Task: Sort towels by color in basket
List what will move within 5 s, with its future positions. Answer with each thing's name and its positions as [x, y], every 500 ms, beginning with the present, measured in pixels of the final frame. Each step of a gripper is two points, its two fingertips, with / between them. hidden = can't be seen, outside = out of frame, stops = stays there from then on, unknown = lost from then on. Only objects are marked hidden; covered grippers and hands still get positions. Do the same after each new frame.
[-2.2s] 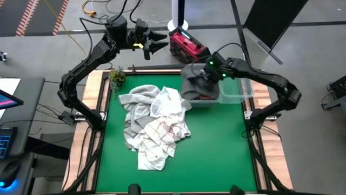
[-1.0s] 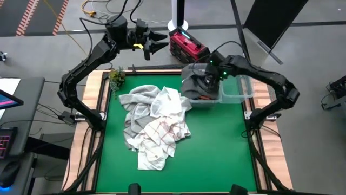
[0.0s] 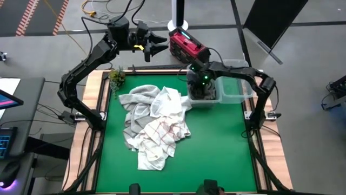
robot's right gripper: [196, 93]/[197, 87] [201, 82]/[203, 75] [188, 86]/[189, 79] [187, 82]/[188, 81] [204, 75]/[204, 75] [207, 85]/[207, 85] [206, 85]/[207, 82] [206, 72]/[209, 64] [199, 71]/[201, 63] [210, 84]/[210, 84] [206, 87]/[207, 85]

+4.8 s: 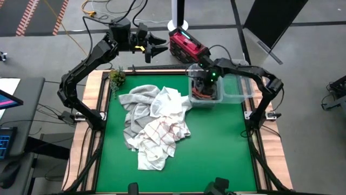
red-checked white towel: [162, 134] [162, 134] [162, 134] [162, 134] [162, 134] [162, 134] [162, 134] [162, 134] [163, 134] [169, 131] [183, 122]
robot's left gripper: [166, 43]/[168, 49] [165, 41]/[168, 47] [165, 41]/[168, 47] [165, 46]/[167, 52] [165, 46]/[167, 52] [161, 78]/[162, 84] [148, 115]/[148, 120] [150, 122]/[149, 128] [157, 122]/[158, 128] [161, 129]/[162, 129] [185, 112]/[185, 112]
robot's right gripper: [204, 87]/[204, 87] [206, 80]/[208, 76] [201, 67]/[205, 60] [203, 95]/[205, 87] [206, 70]/[210, 62] [201, 75]/[207, 69] [193, 88]/[198, 80] [189, 85]/[195, 80] [188, 101]/[193, 94] [190, 122]/[193, 111] [199, 118]/[202, 106]

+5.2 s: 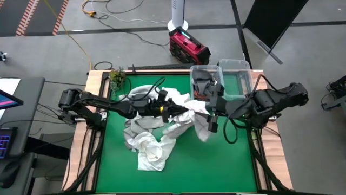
red-checked white towel: [189, 119] [185, 119] [185, 117] [191, 112] [216, 90] [264, 54] [282, 42] [274, 47] [266, 52] [255, 56] [245, 60]
robot's left gripper: [188, 109]/[188, 109] [193, 100]/[193, 100] [189, 86]/[189, 87] [188, 82]/[187, 86] [175, 69]/[174, 81] [156, 69]/[154, 82] [160, 74]/[159, 87] [154, 73]/[154, 86] [156, 75]/[156, 87] stops
robot's right gripper: [196, 113]/[198, 101] [190, 113]/[192, 100] [174, 109]/[177, 97] [180, 107]/[180, 106] [212, 85]/[212, 84] [270, 32]/[271, 31] [285, 4]/[286, 4] [254, 35]/[255, 35] [280, 28]/[281, 28] [258, 31]/[259, 30] [243, 40]/[243, 40]

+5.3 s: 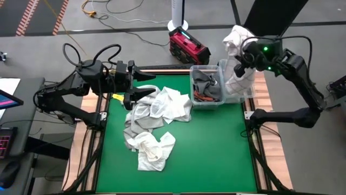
dark grey towel: [207, 84] [207, 84] [207, 84] [206, 84] [204, 85] [195, 86] stops
red-checked white towel: [239, 62] [238, 68] [238, 76] [236, 80] [234, 86] [227, 91] [228, 93] stops
orange towel: [205, 96] [205, 96] [205, 96] [205, 96] [202, 96] [192, 97] stops
clear plastic basket: [207, 87] [207, 87] [207, 87] [207, 87] [205, 87] [195, 88] stops
clear plastic basket: [236, 82] [236, 82] [236, 82] [236, 82] [234, 83] [227, 87] [228, 91] stops
robot's left gripper: [156, 77]/[156, 89] [156, 78]/[156, 90] [156, 81]/[156, 92] [155, 82]/[155, 93] [155, 82]/[155, 93] [155, 82]/[155, 93] [154, 82]/[154, 93] [154, 82]/[154, 93] [148, 99]/[153, 107] [150, 148]/[148, 157] [157, 154]/[156, 162]
robot's right gripper: [235, 56]/[235, 56] [238, 63]/[238, 63] [235, 73]/[236, 73] [231, 77]/[232, 77] [227, 90]/[227, 90] [217, 94]/[218, 94] [218, 99]/[222, 95] [219, 95]/[226, 89] [210, 84]/[217, 77] [205, 89]/[211, 79] [205, 95]/[210, 84]

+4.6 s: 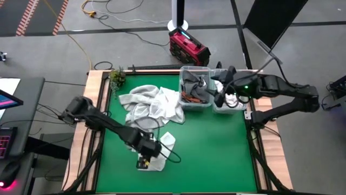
plain white towel: [152, 151] [158, 153] [165, 146] [172, 130] [181, 111] [185, 118] [187, 110] [218, 89] [232, 84] [230, 94] [228, 94]
robot's left gripper: [151, 150]/[149, 159] [159, 155]/[158, 161] [165, 144]/[165, 144] [175, 107]/[175, 107] [181, 100]/[181, 100] [188, 99]/[188, 99] [187, 89]/[187, 91] [172, 82]/[169, 91] [172, 90]/[169, 98] [171, 95]/[167, 103] [158, 104]/[153, 113]
robot's right gripper: [205, 90]/[211, 78] [205, 97]/[210, 85] [206, 102]/[211, 89] [199, 105]/[202, 91] [186, 108]/[189, 93] [174, 116]/[176, 102] [179, 106]/[180, 105] [217, 78]/[217, 78] [242, 73]/[243, 72] [227, 84]/[228, 84] [220, 74]/[221, 74]

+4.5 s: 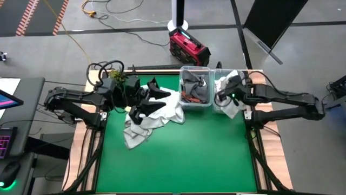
red-checked white towel: [228, 94] [227, 95] [225, 97] [224, 98] [224, 100] stops
plain white towel: [167, 105] [166, 105] [165, 105] [164, 105] [163, 105] [163, 105] [163, 105] [165, 105] [167, 105] [170, 106] [177, 110]
robot's left gripper: [171, 95]/[167, 103] [158, 104]/[153, 113] [153, 105]/[148, 113] [153, 104]/[149, 112] [156, 98]/[155, 105] [139, 88]/[145, 92] [144, 108]/[149, 112] [148, 115]/[151, 119] [161, 110]/[161, 110] [162, 91]/[162, 91] [178, 107]/[178, 107]
robot's right gripper: [227, 84]/[228, 84] [220, 74]/[221, 74] [225, 88]/[225, 88] [221, 100]/[222, 98] [222, 101]/[226, 95] [224, 88]/[230, 83] [223, 77]/[229, 73] [216, 91]/[220, 85] [216, 98]/[219, 92] [202, 106]/[203, 97] [191, 112]/[192, 102]

